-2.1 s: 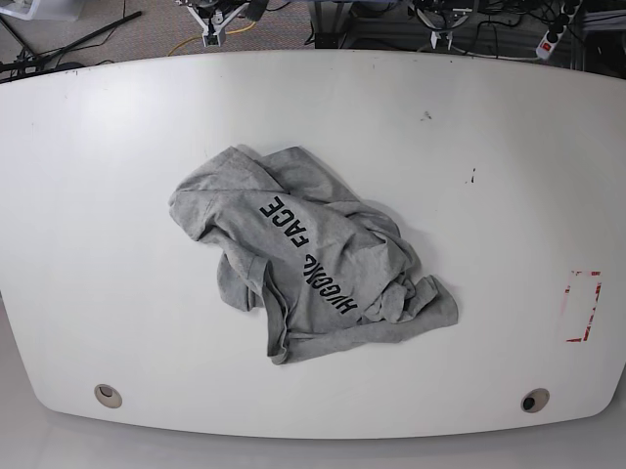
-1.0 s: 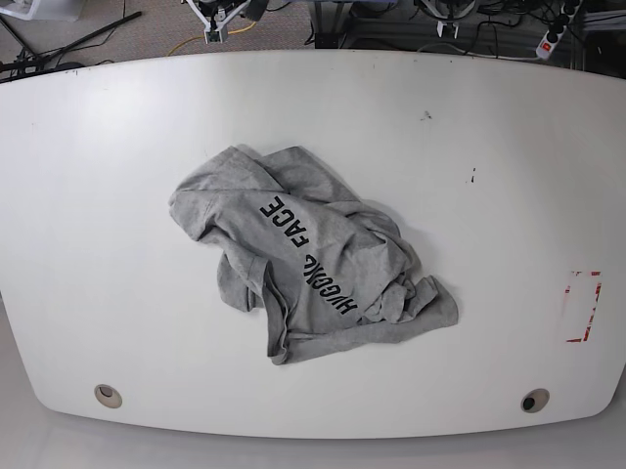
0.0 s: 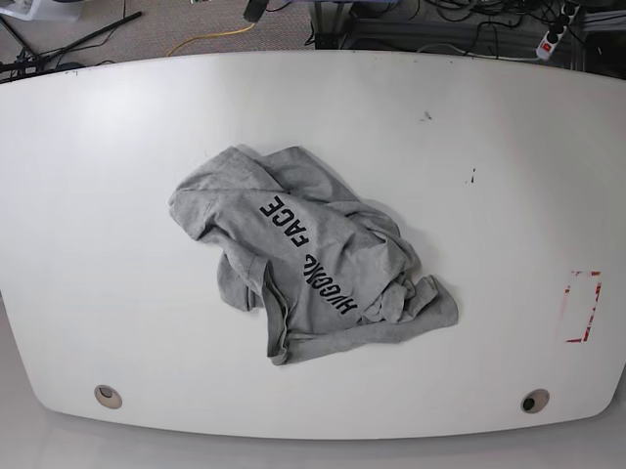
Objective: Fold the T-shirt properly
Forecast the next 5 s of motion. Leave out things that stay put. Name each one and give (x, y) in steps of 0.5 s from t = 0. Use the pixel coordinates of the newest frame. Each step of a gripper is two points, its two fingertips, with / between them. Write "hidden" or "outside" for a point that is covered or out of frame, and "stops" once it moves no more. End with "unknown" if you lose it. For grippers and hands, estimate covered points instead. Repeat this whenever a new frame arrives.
robot's left gripper: outside (510, 8)/(482, 4) (536, 33)/(496, 30) (536, 54)/(492, 54) (535, 88)/(490, 90) (520, 119)/(474, 117) (520, 119)/(474, 117) (519, 119)/(473, 117) (519, 123)/(473, 121) (453, 138)/(406, 129) (378, 177)/(335, 165)
robot's right gripper: outside (214, 6)/(196, 6) (208, 61)/(190, 62) (210, 126)/(180, 130) (195, 193)/(165, 198) (199, 245)/(168, 254) (248, 257)/(210, 280) (263, 258)/(231, 278) (261, 255)/(238, 269) (244, 288)/(243, 289) (222, 305)/(220, 307)

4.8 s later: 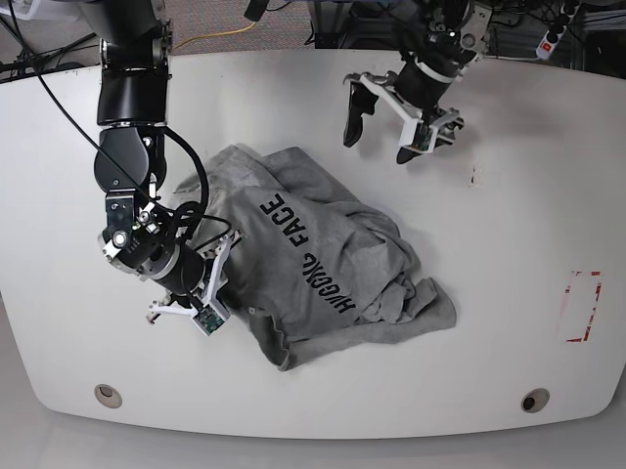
grey printed T-shirt: (306, 256) (302, 256) (298, 257) (295, 262) (295, 268) (314, 294) (344, 358) (377, 379) (342, 308) (328, 246) (330, 219)
robot's left gripper: (398, 165)/(352, 152) (346, 177)/(306, 160) (315, 186)/(284, 170) (331, 171)/(329, 170) (415, 203)/(413, 202) (502, 278)/(500, 277) (581, 370)/(579, 370) (624, 381)/(622, 381) (601, 300)/(598, 300) (579, 217)/(576, 217) (580, 164)/(578, 164)
robot's right gripper: (230, 304)/(229, 305) (213, 310)/(211, 311) (208, 316)/(207, 317) (182, 337)/(180, 338) (160, 391)/(158, 392) (146, 453)/(144, 454) outside outside (90, 387)/(88, 387) (96, 268)/(94, 268) (97, 193)/(95, 193)

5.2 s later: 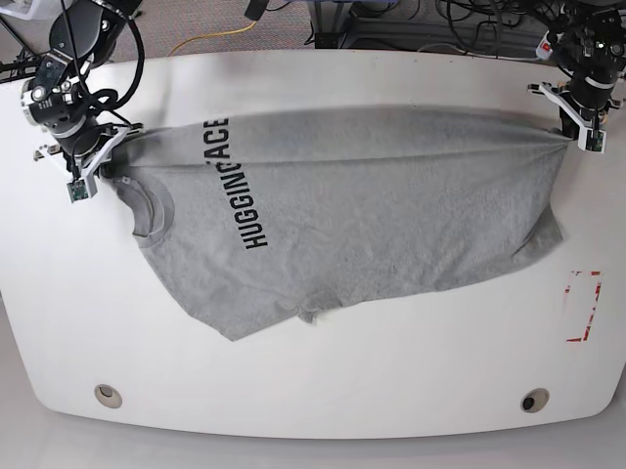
grey printed T-shirt: (331, 208) (335, 194) stops
robot's left gripper: (574, 143)/(572, 142) (582, 133)/(548, 125) (592, 174)/(556, 168) (616, 201)/(579, 199) outside/(596, 200) outside/(605, 203) outside/(609, 215) outside/(606, 229) (597, 227)/(558, 239) (571, 232)/(536, 245) (556, 239)/(547, 243)
robot's right gripper: (105, 170)/(104, 170) (134, 158)/(86, 164) (155, 214)/(104, 223) (176, 281)/(137, 289) (189, 290)/(156, 292) (187, 282)/(154, 282) (215, 282)/(183, 283) (203, 276)/(201, 276) stops

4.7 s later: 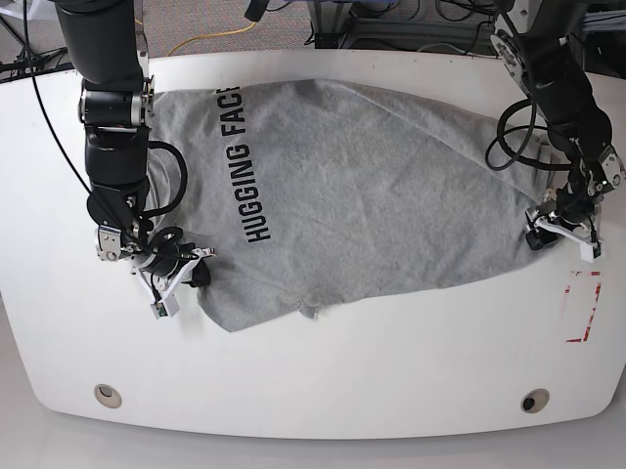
grey printed T-shirt: (330, 197) (333, 198) (335, 204) (340, 235) (360, 299) (361, 347) (362, 396) (355, 384) (344, 315) (332, 264) (330, 231)
robot's left gripper: (563, 238)/(538, 248) (562, 246)/(561, 247) (585, 270)/(584, 270) (600, 292)/(599, 292) outside outside outside outside outside/(624, 333) (608, 223)/(607, 223) (605, 156)/(603, 156)
robot's right gripper: (202, 278)/(201, 278) (202, 277)/(201, 278) (189, 299)/(188, 299) (166, 329)/(164, 329) (136, 414)/(134, 415) outside outside (69, 453)/(68, 453) (90, 338)/(88, 339) (90, 244)/(88, 245) (104, 161)/(102, 161)

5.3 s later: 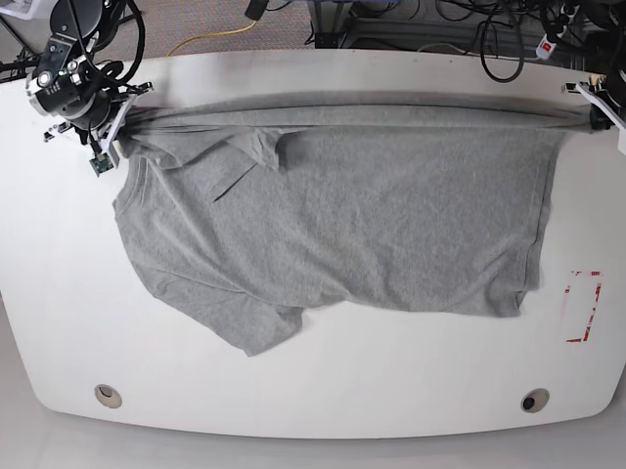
robot's left gripper: (601, 134)/(600, 133) (602, 155)/(601, 154) (588, 177)/(585, 176) (588, 213)/(558, 203) (593, 178)/(563, 168) (570, 167)/(541, 157) (577, 169)/(549, 158) (583, 169)/(554, 158) stops
robot's right gripper: (114, 132)/(112, 132) (114, 131)/(113, 132) (124, 134)/(111, 138) (148, 129)/(108, 138) (163, 137)/(124, 146) (220, 169)/(183, 187) (228, 177)/(194, 193) (238, 170)/(206, 186) (229, 177)/(220, 181) (227, 177)/(217, 182) (219, 180)/(218, 180)

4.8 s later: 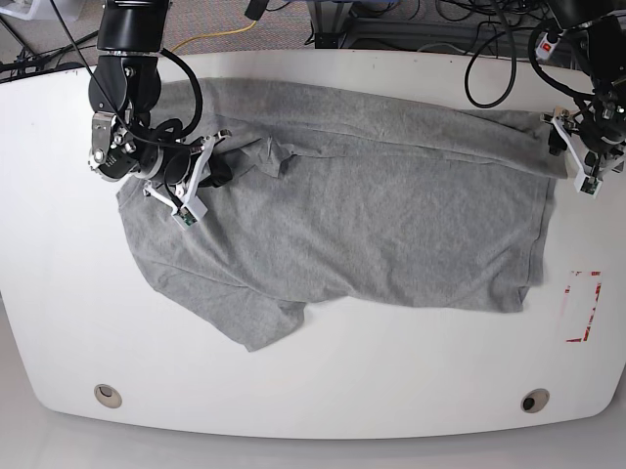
grey printed T-shirt: (331, 205) (331, 205) (331, 206) (331, 207) (331, 207) (331, 207) (331, 206) (331, 206) (329, 206) (330, 199) (335, 180)
robot's left gripper: (584, 169)/(555, 158) (584, 169)/(555, 158) (584, 164)/(555, 152) (584, 164)/(555, 153) (579, 180)/(549, 168) (573, 169)/(543, 155) (583, 163)/(552, 150) (581, 138)/(552, 129) (557, 144)/(546, 141) (555, 116)/(553, 116) (567, 89)/(566, 88)
robot's right gripper: (223, 178)/(222, 178) (201, 214)/(200, 214) (203, 236)/(203, 237) (220, 246)/(210, 250) (162, 190)/(121, 204) (138, 113)/(97, 120) (146, 102)/(124, 104) (145, 103)/(142, 103) (145, 105)/(143, 106) (129, 100)/(127, 101) (129, 94)/(127, 94)

